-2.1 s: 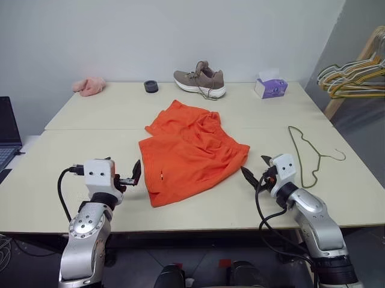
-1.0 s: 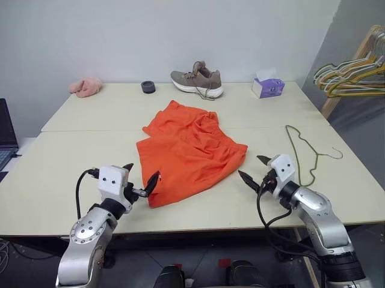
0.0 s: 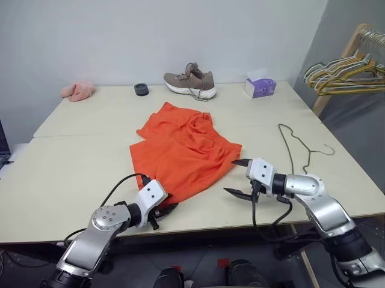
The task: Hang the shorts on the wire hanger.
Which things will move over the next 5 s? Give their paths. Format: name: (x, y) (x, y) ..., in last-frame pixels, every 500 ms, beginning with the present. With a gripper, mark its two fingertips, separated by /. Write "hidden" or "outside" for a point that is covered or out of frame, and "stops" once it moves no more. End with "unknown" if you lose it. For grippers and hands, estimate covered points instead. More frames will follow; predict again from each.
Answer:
orange shorts: (180, 155) (170, 152) (170, 152) (181, 169) (187, 178) (187, 181) (186, 183) (185, 185) (183, 186) stops
olive green wire hanger: (301, 153) (291, 149) (293, 150) (293, 150) (294, 150) (295, 150) (295, 150) (292, 149) (289, 148) (286, 147) (285, 147)
left gripper: (172, 195)/(179, 203) (152, 194)/(155, 197) (149, 197)/(151, 199) (156, 228)/(158, 232) (157, 243)/(158, 247) (160, 244)/(162, 256) (165, 228)/(171, 246) (171, 204)/(180, 222) (176, 180)/(189, 197) (171, 181)/(185, 199) (170, 180)/(184, 197)
right gripper: (223, 188)/(231, 162) (217, 169)/(215, 146) (217, 155)/(217, 153) (239, 177)/(239, 175) (249, 193)/(249, 191) (252, 203)/(247, 188) (247, 196)/(244, 174) (237, 176)/(239, 156) (226, 155)/(235, 139) (221, 147)/(232, 132) (223, 135)/(232, 126)

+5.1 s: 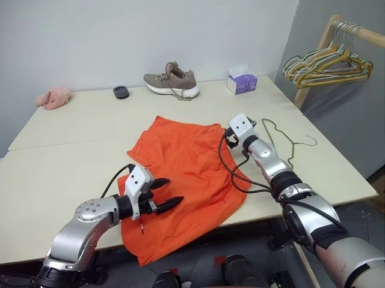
olive green wire hanger: (285, 147) (285, 147) (284, 147) (283, 146) (282, 146) (280, 145) (279, 145) (276, 146) (272, 149) (262, 133) (250, 107)
left gripper: (170, 180)/(184, 197) (171, 177)/(186, 194) (175, 167)/(189, 184) (179, 154)/(193, 173) (179, 153)/(192, 174) (174, 159)/(186, 180) (170, 163)/(182, 184) (171, 160)/(183, 181) (172, 161)/(185, 181) (160, 143)/(176, 160) (143, 124)/(162, 137)
right gripper: (223, 133)/(232, 125) (228, 146)/(236, 124) (244, 150)/(255, 132) (264, 148)/(281, 136) (272, 148)/(291, 139) (272, 145)/(290, 138) (273, 144)/(288, 140) (279, 150)/(285, 147) (279, 152)/(282, 150) (271, 131)/(273, 129) (263, 105)/(264, 103)

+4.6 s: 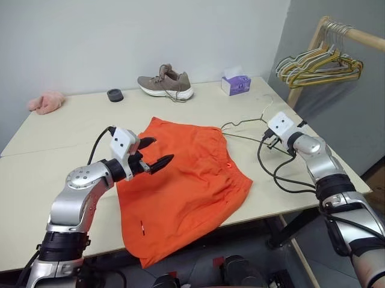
olive green wire hanger: (260, 129) (247, 102) (212, 127) (196, 140) (194, 144) (198, 152) (202, 160) (203, 162) (226, 155) (252, 153) (270, 159)
left gripper: (156, 139)/(174, 155) (140, 121)/(159, 133) (157, 142)/(168, 161) (167, 160)/(172, 173) (170, 173)/(171, 176) (170, 177)/(171, 180) (171, 180)/(172, 183) (173, 176)/(175, 186) (153, 166)/(160, 178) (146, 162)/(156, 175) (158, 166)/(167, 181)
right gripper: (269, 126)/(271, 124) (261, 100)/(262, 98) (228, 121)/(228, 119) (212, 132)/(212, 130) (213, 140)/(214, 132) (226, 160)/(228, 138) (231, 172)/(232, 158) (233, 174)/(234, 170) (253, 177)/(253, 174) (272, 185)/(272, 183) (282, 198)/(283, 196)

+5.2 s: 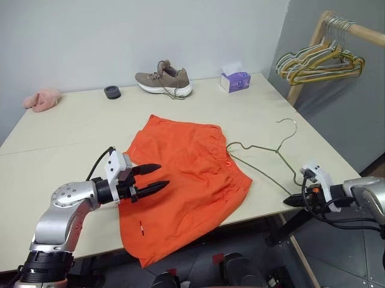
orange shorts: (180, 185) (180, 185) (180, 184) (175, 180) (170, 184) (169, 185) (167, 185) (166, 185) (164, 185) (164, 185) (167, 187)
olive green wire hanger: (271, 161) (258, 162) (244, 152) (225, 131) (205, 144) (196, 151) (191, 155) (188, 154) (183, 144) (179, 138) (175, 144)
left gripper: (161, 166)/(170, 181) (164, 166)/(171, 182) (164, 166)/(173, 182) (153, 147)/(167, 164) (136, 118)/(151, 141) (156, 131)/(162, 157) (167, 146)/(170, 162) (166, 159)/(167, 161) (160, 154)/(161, 156) (158, 151)/(159, 153) (153, 159)/(154, 161)
right gripper: (283, 202)/(283, 200) (271, 202)/(271, 200) (248, 188)/(249, 185) (236, 168)/(237, 166) (232, 167)/(232, 165) (230, 167)/(230, 164) (226, 167)/(226, 164) (225, 168)/(227, 160) (224, 173)/(236, 151) (209, 173)/(226, 156) (219, 168)/(229, 157)

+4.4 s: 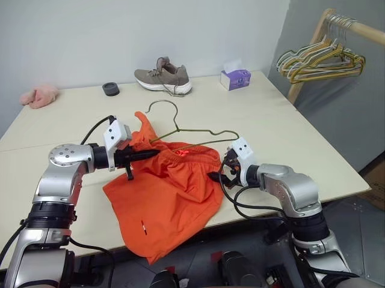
orange shorts: (164, 185) (167, 187) (170, 188) (171, 190) (171, 190) (171, 189) (174, 188) (178, 188) (181, 188) (181, 188) (186, 187)
olive green wire hanger: (180, 137) (176, 143) (172, 149) (169, 154) (166, 158) (166, 159) (176, 160) (184, 163) (186, 164) (186, 165) (194, 158)
left gripper: (159, 150)/(160, 152) (154, 157)/(155, 159) (149, 165)/(150, 167) (146, 171)/(146, 173) (142, 174)/(143, 175) (140, 172)/(141, 174) (149, 171)/(150, 172) (157, 174)/(157, 176) (160, 175)/(160, 177) (161, 174)/(162, 176) (145, 147)/(155, 165)
right gripper: (207, 174)/(225, 155) (217, 169)/(228, 156) (226, 163)/(231, 157) (232, 161)/(233, 158) (232, 162)/(233, 160) (229, 159)/(231, 157) (224, 162)/(227, 155) (224, 173)/(230, 154) (219, 176)/(221, 157) (215, 171)/(216, 163) (222, 171)/(223, 169)

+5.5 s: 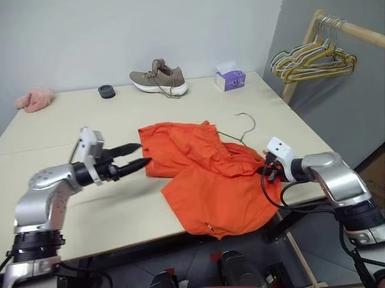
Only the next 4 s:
orange shorts: (213, 179) (261, 165) (316, 143) (338, 133) (341, 135) (341, 139) (341, 142) (345, 154) (353, 173)
olive green wire hanger: (238, 148) (301, 137) (364, 111) hidden hidden hidden hidden hidden hidden
left gripper: (142, 145)/(152, 159) (192, 141)/(200, 160) (219, 133)/(227, 154) (232, 124)/(242, 145) (240, 118)/(251, 141) (247, 114)/(258, 139) (254, 109)/(265, 136) (203, 120)/(219, 137) (114, 137)/(140, 140)
right gripper: (256, 171)/(256, 169) (304, 171)/(305, 168) (342, 150)/(343, 147) (357, 126)/(358, 123) (360, 119)/(361, 115) (364, 116)/(366, 111) (369, 113)/(370, 106) (322, 117)/(332, 101) (240, 121)/(259, 108)

